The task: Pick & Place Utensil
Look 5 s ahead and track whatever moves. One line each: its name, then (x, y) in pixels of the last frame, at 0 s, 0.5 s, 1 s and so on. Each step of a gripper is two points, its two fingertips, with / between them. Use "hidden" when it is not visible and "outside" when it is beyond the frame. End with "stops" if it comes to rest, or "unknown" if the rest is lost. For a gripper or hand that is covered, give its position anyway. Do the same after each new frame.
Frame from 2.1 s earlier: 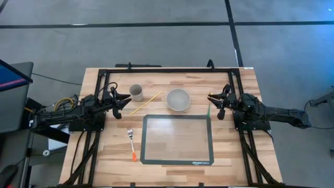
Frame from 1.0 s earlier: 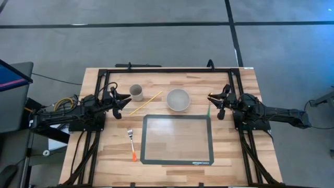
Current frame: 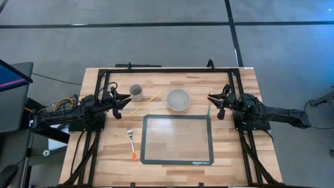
gray bowl: (178, 100) (178, 100) (178, 100) (178, 100) (178, 100) (178, 100) (178, 100) (173, 111) (172, 132) (174, 142) (174, 144)
robot's left gripper: (131, 96)/(131, 99) (130, 95)/(131, 98) (131, 94)/(131, 97) (145, 91)/(145, 95) stops
robot's right gripper: (208, 98)/(208, 95) (210, 91)/(211, 90) (220, 94)/(219, 92) (189, 103)/(189, 101) (175, 111)/(175, 109) (171, 111)/(171, 109) (173, 111)/(173, 109) (169, 120)/(169, 119) (173, 151)/(173, 151) (174, 158)/(174, 158) (175, 160)/(174, 158)

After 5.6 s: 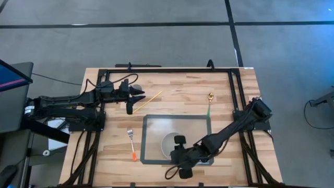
robot's left gripper: (145, 92)/(145, 96) (145, 94)/(146, 97) (146, 98)/(146, 102) (146, 101)/(146, 105) stops
robot's right gripper: (171, 162)/(170, 156) (190, 134)/(191, 129) (196, 115)/(198, 111) (205, 107)/(208, 106) (208, 108)/(212, 107) (207, 106)/(211, 106) (206, 106)/(210, 106) (206, 107)/(209, 107) (206, 107)/(209, 107) (207, 108)/(209, 107) (204, 108)/(204, 107)

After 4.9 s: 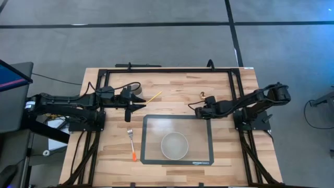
gold spoon with green handle: (205, 104) (203, 105) (203, 105) (204, 105) (204, 105) (203, 105) (202, 105) (202, 106) (193, 111) (181, 118) (176, 133)
robot's left gripper: (146, 101)/(146, 105) (146, 101)/(146, 105) (146, 101)/(146, 105) (146, 101)/(146, 105) (146, 101)/(146, 105) (146, 101)/(146, 105) (146, 101)/(146, 105) (146, 101)/(146, 105) (146, 108)/(145, 112) (148, 132)/(146, 136) (162, 147)/(161, 147)
robot's right gripper: (205, 108)/(206, 107) (196, 107)/(196, 107) (199, 108)/(200, 107) (198, 108)/(201, 107) (204, 106)/(207, 105) (203, 106)/(206, 105) (200, 106)/(202, 105) (200, 107)/(201, 107) (195, 108)/(195, 108) (181, 121)/(181, 121) (180, 135)/(180, 135)

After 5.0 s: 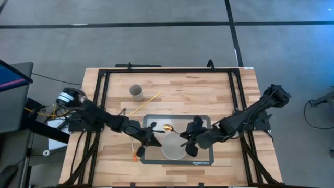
gold spoon with green handle: (176, 133) (184, 141) (184, 144) (182, 148) stops
robot's left gripper: (162, 147)/(161, 147) (166, 148)/(166, 148) (166, 145)/(165, 145) (165, 144)/(165, 144) (165, 144)/(165, 144) (165, 144)/(165, 144) (165, 144)/(165, 144) (165, 144)/(165, 144) (164, 139)/(163, 141) (146, 130)/(147, 133) (127, 146)/(129, 147)
robot's right gripper: (180, 135)/(180, 135) (188, 143)/(188, 143) (190, 147)/(190, 147) (186, 153)/(187, 152) (184, 148)/(184, 147) (183, 150)/(183, 149) (181, 147)/(182, 146) (181, 145)/(181, 143) (181, 137)/(181, 135) (189, 120)/(189, 117) (183, 113)/(184, 111)

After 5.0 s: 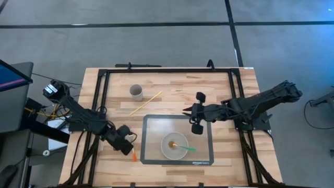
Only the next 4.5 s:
robot's left gripper: (127, 145)/(129, 147) (132, 144)/(133, 145) (130, 146)/(130, 146) (131, 145)/(132, 146) (134, 142)/(136, 143) (132, 145)/(134, 146) (133, 147)/(135, 148) (129, 145)/(131, 145) (129, 143)/(131, 144) (133, 144)/(135, 145)

